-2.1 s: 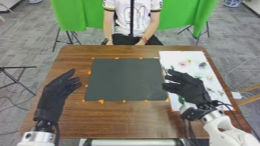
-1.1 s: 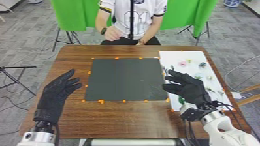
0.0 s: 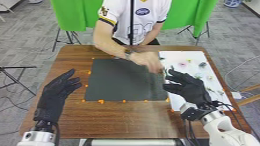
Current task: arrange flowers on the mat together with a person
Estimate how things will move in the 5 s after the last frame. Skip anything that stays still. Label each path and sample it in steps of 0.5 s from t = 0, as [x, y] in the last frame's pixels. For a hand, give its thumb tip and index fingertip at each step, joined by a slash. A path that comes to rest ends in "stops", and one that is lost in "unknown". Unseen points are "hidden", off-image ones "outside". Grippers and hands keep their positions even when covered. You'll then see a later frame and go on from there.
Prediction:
green fern sprig: [163, 70] [106, 83] [104, 88] stops
right robot hand: [164, 87]/[169, 71] [164, 87]/[169, 71] [164, 87]/[169, 71] [164, 87]/[169, 71] [168, 86]/[172, 69] [182, 89]/[183, 73] [202, 97]/[197, 84] [217, 98]/[211, 90] [217, 100]/[212, 96] [212, 100]/[210, 97] [215, 100]/[213, 97]
human hand on the left: [162, 67]/[160, 72] [108, 82]/[102, 86] [105, 89]/[98, 94] [104, 83]/[97, 88] [105, 59]/[98, 64] [105, 45]/[101, 47] stops

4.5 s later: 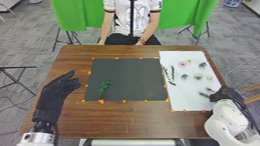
olive branching sprig: [212, 94] [212, 95] [201, 84] [150, 76] [127, 88] [126, 88] [125, 89] stops
left robot hand: [78, 85]/[74, 71] [78, 85]/[74, 71] [79, 85]/[74, 71] [79, 83]/[75, 69] [79, 81]/[75, 66] [80, 80]/[76, 66] [81, 80]/[78, 66] [80, 81]/[76, 67] [78, 82]/[74, 68] stops
right robot hand: [212, 100]/[210, 97] [215, 100]/[213, 97] [206, 90]/[204, 86] [157, 79]/[155, 76] [130, 89]/[128, 86] [128, 89]/[125, 86] [125, 88]/[121, 83] [131, 87]/[123, 81] [139, 93]/[130, 87] [131, 98]/[121, 94] [128, 98]/[117, 94]

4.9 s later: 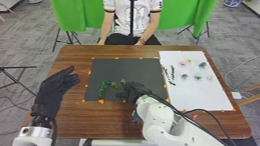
dark forked sprig: [169, 75] [169, 75] hidden [169, 75] [169, 75] [166, 76] [150, 83] [145, 88] [145, 90] stops
left robot hand: [78, 81]/[73, 67] [73, 82]/[68, 68] [47, 84]/[36, 66] [49, 87]/[37, 70] [59, 85]/[47, 67] [58, 84]/[47, 67] [60, 85]/[49, 68] [61, 86]/[50, 68] [61, 86]/[51, 69] stops
right robot hand: [127, 99]/[116, 95] [134, 97]/[123, 93] [151, 85]/[147, 72] [165, 77]/[169, 61] [164, 79]/[171, 61] [164, 79]/[170, 62] [163, 80]/[169, 63] [162, 80]/[167, 63] [162, 80]/[167, 63] [165, 79]/[169, 62] [169, 79]/[172, 62]
human hand on the left: [104, 45]/[100, 47] [104, 45]/[100, 47] [104, 45]/[100, 47] [107, 42]/[104, 45] [130, 39]/[128, 44] [171, 70]/[168, 75] [154, 79]/[150, 83] [149, 84]/[145, 88] [148, 87]/[144, 92] [147, 89]/[143, 97] [121, 41]/[118, 46]

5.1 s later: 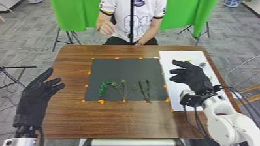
dusty blue flower: hidden [184, 77] [184, 77] hidden hidden hidden hidden hidden hidden [94, 92] [94, 92]
left robot hand: [63, 86]/[52, 69] [64, 86]/[54, 68] [65, 84]/[55, 67] [66, 84]/[57, 67] [67, 82]/[57, 65] [67, 76]/[56, 57] [66, 67]/[53, 46] [69, 60]/[57, 39] [73, 61]/[61, 40] [72, 63]/[60, 42] [67, 67]/[56, 47]
right robot hand: [170, 79]/[173, 62] [183, 79]/[183, 66] [186, 78]/[183, 72] [185, 81]/[182, 78] [183, 81]/[180, 78] [156, 78]/[153, 75] [111, 75]/[108, 71] [91, 87]/[89, 83] [94, 90]/[91, 86] [96, 90]/[91, 85] [108, 84]/[104, 76]
human hand on the left: [114, 30]/[112, 33] [108, 45]/[104, 47] stops

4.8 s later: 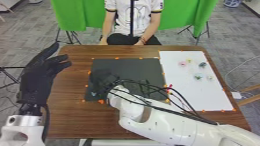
pale mint flower: [198, 77] hidden hidden hidden hidden hidden hidden [104, 75] stops
left robot hand: [69, 64]/[58, 43] [65, 72]/[54, 53] [61, 80]/[50, 62] [62, 83]/[52, 65] [64, 83]/[53, 66] [64, 84]/[54, 66] [66, 84]/[56, 66] [68, 84]/[58, 66] [68, 84]/[59, 67] [69, 85]/[60, 68] [71, 84]/[62, 67]
right robot hand: [96, 89]/[90, 83] [126, 76]/[125, 64] [155, 64]/[160, 46] [167, 77]/[174, 59] [166, 79]/[172, 61] [163, 78]/[169, 60] [163, 78]/[169, 60] [164, 77]/[170, 61] [168, 78]/[173, 61] [182, 82]/[183, 65] [202, 79]/[197, 67]
human hand on the left: [108, 45]/[104, 47] [108, 45]/[104, 47] [108, 45]/[104, 47] [132, 37]/[131, 41] [187, 65]/[191, 65] [188, 64]/[187, 69] [141, 66]/[138, 72] [105, 64]/[99, 69] [109, 44]/[103, 46] stops

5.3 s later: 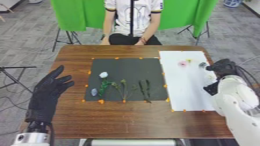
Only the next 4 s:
small cream flower: [210, 78] [210, 78] hidden [198, 68] [147, 67] [114, 75] [113, 77] hidden hidden
left robot hand: [72, 83]/[63, 66] [73, 82]/[64, 64] [73, 82]/[64, 64] [61, 81]/[51, 63] [46, 89]/[33, 71] [51, 87]/[38, 69] [56, 85]/[44, 66] [58, 85]/[46, 66] [59, 85]/[48, 67]
right robot hand: [214, 76]/[206, 68] [211, 80]/[208, 77] [208, 79]/[206, 77] [202, 74]/[200, 71] [150, 71]/[149, 67] [117, 78]/[115, 74] [115, 80]/[113, 75] [117, 80]/[114, 75] [118, 80]/[114, 73]

